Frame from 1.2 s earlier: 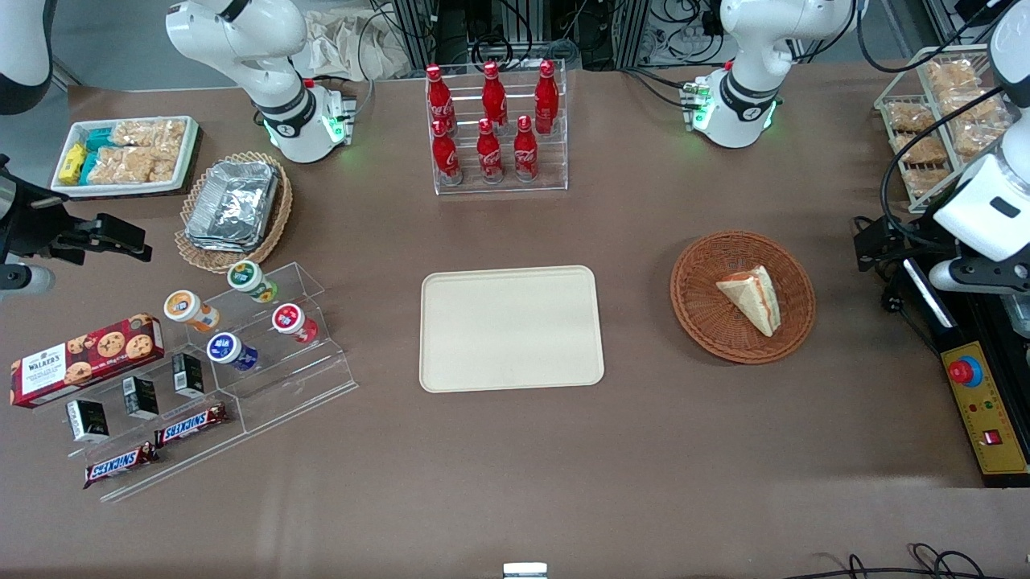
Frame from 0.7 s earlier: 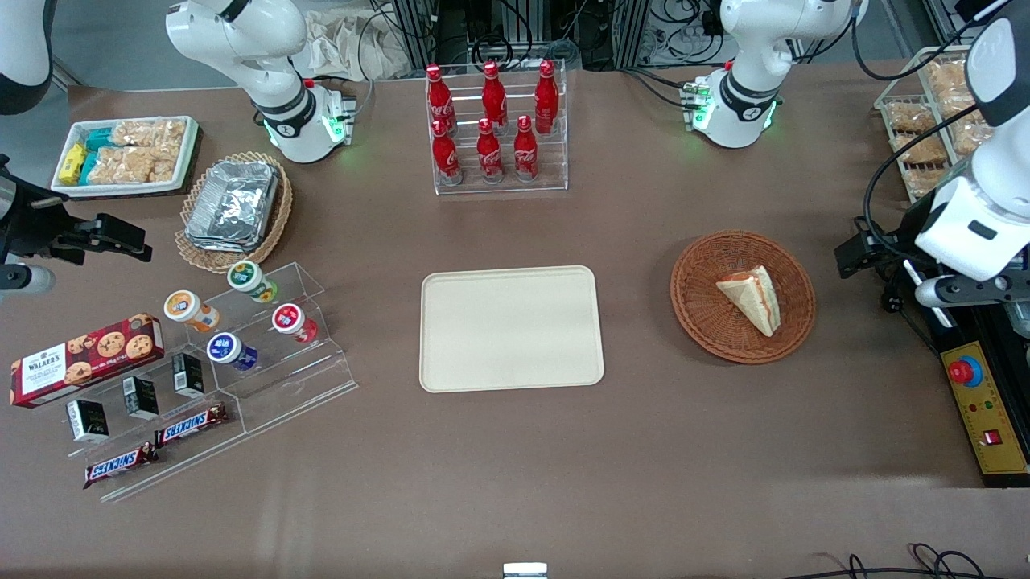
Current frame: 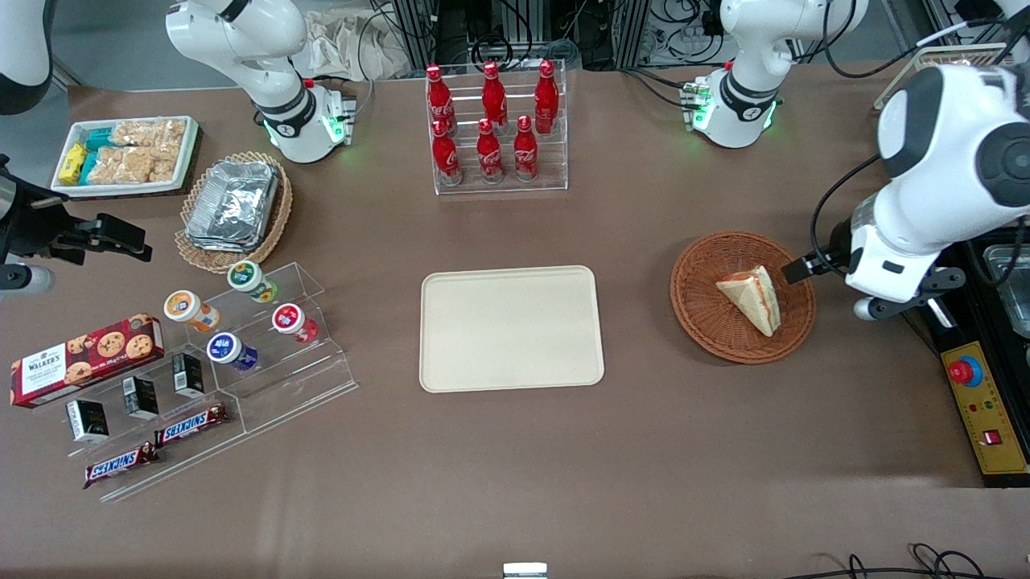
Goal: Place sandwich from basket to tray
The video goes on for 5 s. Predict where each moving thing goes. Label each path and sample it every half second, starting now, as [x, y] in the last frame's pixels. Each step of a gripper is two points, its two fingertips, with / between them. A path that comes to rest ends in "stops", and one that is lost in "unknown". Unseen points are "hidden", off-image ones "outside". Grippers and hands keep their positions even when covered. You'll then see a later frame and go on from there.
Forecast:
triangular sandwich: [750, 299] [750, 299] [750, 299] [750, 299] [771, 304] [794, 281] [741, 270] [639, 300] [598, 325] [587, 337] [584, 340]
gripper: [791, 278]/[841, 256] [767, 287]/[802, 259] [747, 295]/[776, 268] [737, 298]/[758, 277] [759, 299]/[769, 290] [795, 268]/[807, 262] [725, 246]/[739, 242] [625, 272]/[638, 270] [591, 309]/[602, 307] [579, 318]/[589, 317] [570, 323]/[593, 320]

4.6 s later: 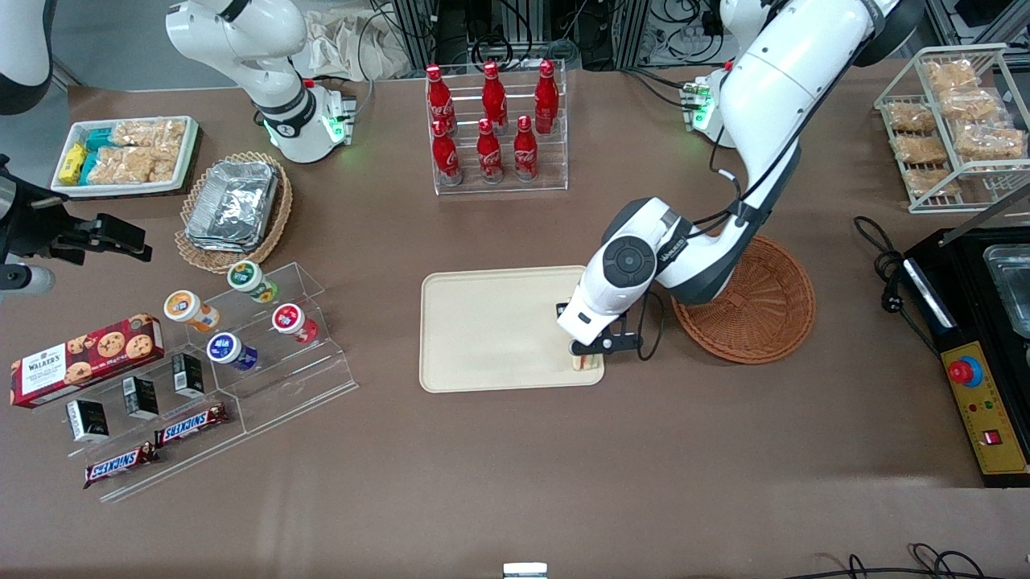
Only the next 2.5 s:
gripper: [579, 319]/[588, 318] [569, 323]/[595, 320] [561, 324]/[604, 319] [575, 344]/[620, 329] [666, 353]/[714, 325] [758, 317]/[813, 293]

